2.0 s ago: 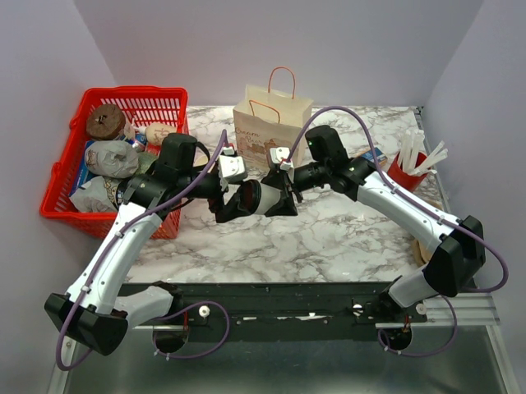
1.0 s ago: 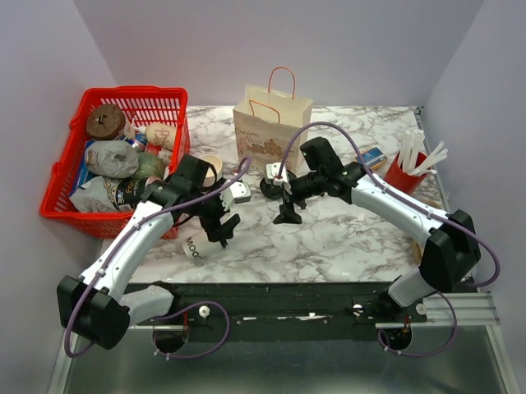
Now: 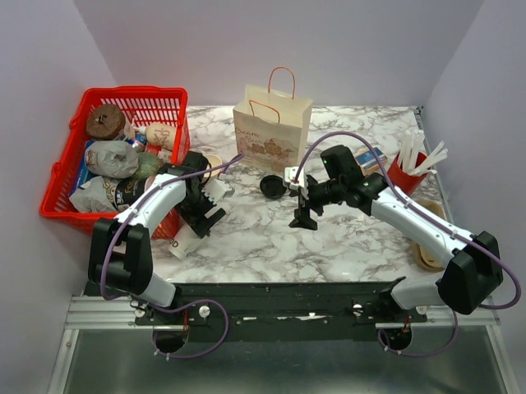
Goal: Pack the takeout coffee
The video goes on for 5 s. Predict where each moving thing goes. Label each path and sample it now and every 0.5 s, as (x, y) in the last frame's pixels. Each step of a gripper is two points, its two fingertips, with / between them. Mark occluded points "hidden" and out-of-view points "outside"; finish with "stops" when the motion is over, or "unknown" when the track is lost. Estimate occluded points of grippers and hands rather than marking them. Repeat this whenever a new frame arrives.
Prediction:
white coffee cup with black lid: (188, 239) (204, 232) (222, 223) (236, 211) stops
robot's left gripper: (187, 219)/(202, 236) (197, 217)/(211, 234) (221, 199)/(234, 219) (217, 206)/(232, 226) (214, 201)/(229, 222) (232, 180)/(245, 205) (256, 161)/(270, 185) (264, 159)/(277, 181) (267, 147)/(281, 169) stops
robot's right gripper: (289, 225)/(289, 196) (291, 220)/(292, 192) (295, 216)/(298, 188) (295, 216)/(298, 189) (305, 212)/(310, 186) (380, 206)/(400, 189) (432, 224)/(454, 221) (438, 223)/(463, 216) (433, 224)/(449, 219) (429, 225)/(442, 222) (423, 229)/(437, 228)

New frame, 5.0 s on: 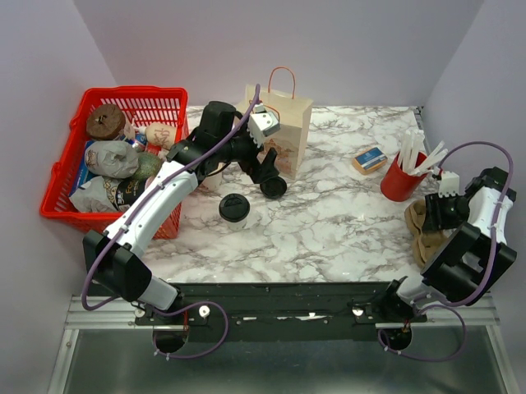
black plastic lid: (273, 186) (273, 186) (273, 186) (273, 186) (273, 186) (273, 186) (274, 188) (276, 192) (275, 198) (273, 203) (273, 203)
paper bag with orange handles: (272, 132) (272, 132) (272, 132) (272, 132) (272, 132) (272, 132) (275, 135) (281, 141) (278, 149) (279, 154) (279, 154)
brown pulp cup carrier: (428, 234) (428, 234) (428, 234) (428, 234) (439, 224) (429, 217) (421, 205) (418, 199) (416, 197) stops
robot's left gripper: (265, 150)/(279, 172) (265, 151)/(279, 173) (267, 151)/(281, 174) (267, 151)/(281, 174) (262, 84)/(281, 110) (243, 67)/(257, 91) (243, 86)/(258, 100) (284, 103)/(299, 113) (276, 101)/(288, 119) (256, 78)/(269, 101) (261, 105)/(266, 123)
robot's right gripper: (423, 229)/(437, 228) (425, 230)/(439, 230) (425, 231)/(440, 231) (427, 232)/(436, 232) (436, 224)/(446, 224) (423, 220)/(433, 217) (417, 204)/(427, 198) (415, 201)/(424, 195) (412, 199)/(420, 194) stops

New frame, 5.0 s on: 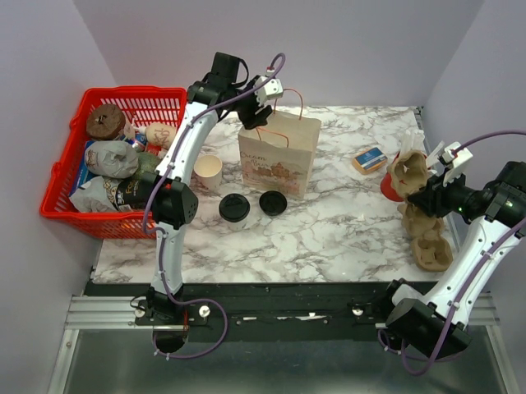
paper bag with orange handles: (279, 154) (284, 151) (298, 135) (313, 149) (319, 159) (317, 162) (316, 166) (316, 170) (323, 175) (331, 178) (334, 174)
brown pulp cup carrier: (415, 194) (410, 189) (398, 177) (376, 160) (350, 156) (333, 149) (317, 156) (319, 167) (325, 177) (332, 177) (337, 172)
robot's left gripper: (261, 105)/(266, 123) (276, 122)/(276, 122) (280, 96)/(280, 96) (301, 138)/(301, 138) (301, 139)/(301, 139) (299, 141)/(299, 141) (301, 143)/(301, 143) (298, 146)/(298, 146) (300, 148)/(302, 150) (303, 142)/(311, 154) (291, 132)/(301, 142)
robot's right gripper: (410, 195)/(419, 190) (402, 192)/(410, 185) (400, 178)/(407, 171) (381, 160)/(388, 150) (346, 167)/(349, 153) (335, 155)/(337, 142) (320, 163)/(321, 150) (319, 172)/(319, 161) (328, 187)/(327, 176) (332, 180)/(332, 170) (335, 172)/(335, 162)

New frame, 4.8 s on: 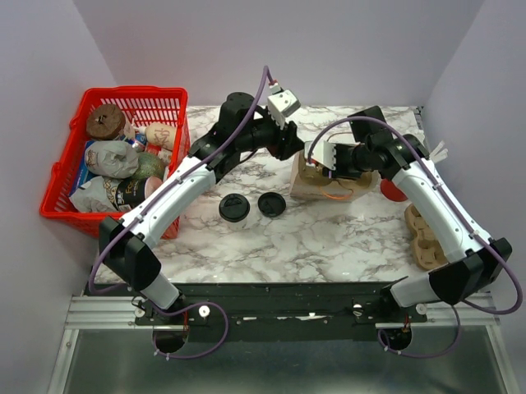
paper bag with orange handles: (333, 175) (336, 174) (340, 174) (343, 175) (344, 176) (345, 177) (348, 176) (349, 174) (347, 168) (346, 172) (349, 179)
brown pulp cup carrier: (335, 172) (339, 172) (343, 172) (346, 172) (347, 172) (348, 174) (350, 174) (351, 171) (351, 162) (351, 164) (354, 171)
robot's left gripper: (296, 133)/(306, 144) (287, 136)/(298, 145) (295, 146)/(304, 156) (307, 155)/(313, 166) (308, 158)/(314, 169) (303, 156)/(311, 166) (301, 155)/(309, 164) (304, 154)/(309, 158) (310, 155)/(310, 155) (305, 150)/(305, 150) (299, 149)/(299, 149)
robot's right gripper: (334, 173)/(334, 163) (338, 169)/(339, 159) (344, 170)/(345, 160) (348, 171)/(349, 161) (348, 170)/(350, 160) (350, 170)/(352, 160) (352, 172)/(353, 163) (352, 169)/(355, 160) (351, 162)/(355, 153) (349, 161)/(353, 152) (350, 171)/(354, 163)

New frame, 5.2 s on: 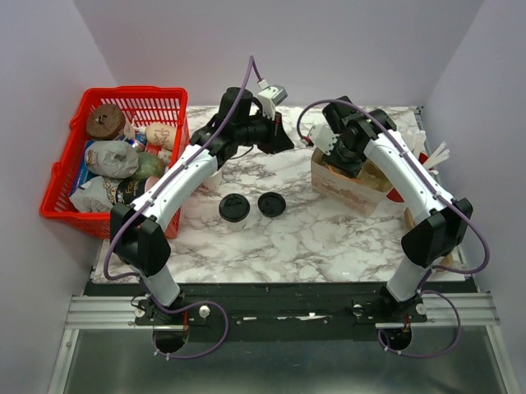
paper bag with orange handles: (351, 181) (356, 179) (359, 177) (359, 174) (360, 171) (362, 167) (362, 167) (361, 168) (353, 176) (337, 195) (332, 206)
brown pulp cup carrier: (356, 174) (363, 171) hidden hidden hidden hidden hidden hidden hidden (341, 193) (338, 204)
robot's left gripper: (293, 145)/(293, 145) (290, 143)/(290, 143) (290, 143)/(290, 143) (289, 143)/(290, 143) (294, 143)/(298, 146) (329, 144)/(330, 159) (349, 138)/(350, 154) (350, 145)/(350, 153) (287, 162)/(290, 182) (272, 158)/(279, 175) (271, 156)/(278, 173)
robot's right gripper: (352, 174)/(356, 166) (358, 172)/(363, 164) (360, 170)/(365, 163) (358, 160)/(368, 146) (359, 140)/(372, 125) (388, 139)/(405, 124) (393, 136)/(410, 122) (384, 135)/(389, 130) (359, 160)/(359, 160) (346, 196)/(346, 196) (343, 192)/(343, 192)

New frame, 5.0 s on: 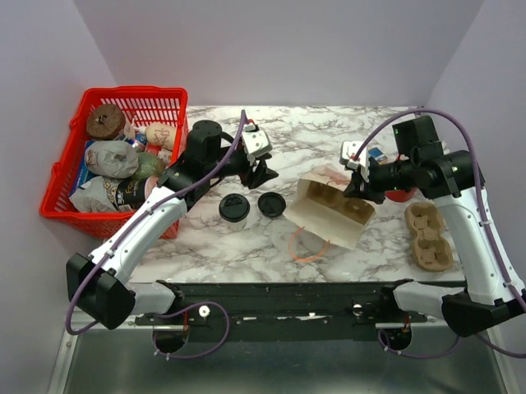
paper bag with orange handles: (331, 207) (337, 195) (340, 192) (340, 193) (338, 193) (341, 188) (344, 186) (339, 189) (335, 191) stops
robot's left gripper: (272, 157)/(278, 173) (253, 155)/(265, 181) (233, 187)/(234, 215) (224, 187)/(222, 212) (218, 189)/(220, 214) (211, 185)/(229, 202) (215, 208)/(216, 209) (209, 209)/(209, 209) (217, 208)/(217, 208) (220, 197)/(221, 197) (206, 183)/(227, 188)
robot's right gripper: (343, 194)/(343, 194) (347, 178)/(347, 178) (345, 178)/(346, 174) (344, 183)/(354, 157) (344, 153)/(360, 119) (273, 194)/(273, 168) (254, 211)/(254, 192) (247, 208)/(247, 190) (246, 215)/(244, 196) (249, 225)/(247, 206) (257, 226)/(255, 205)

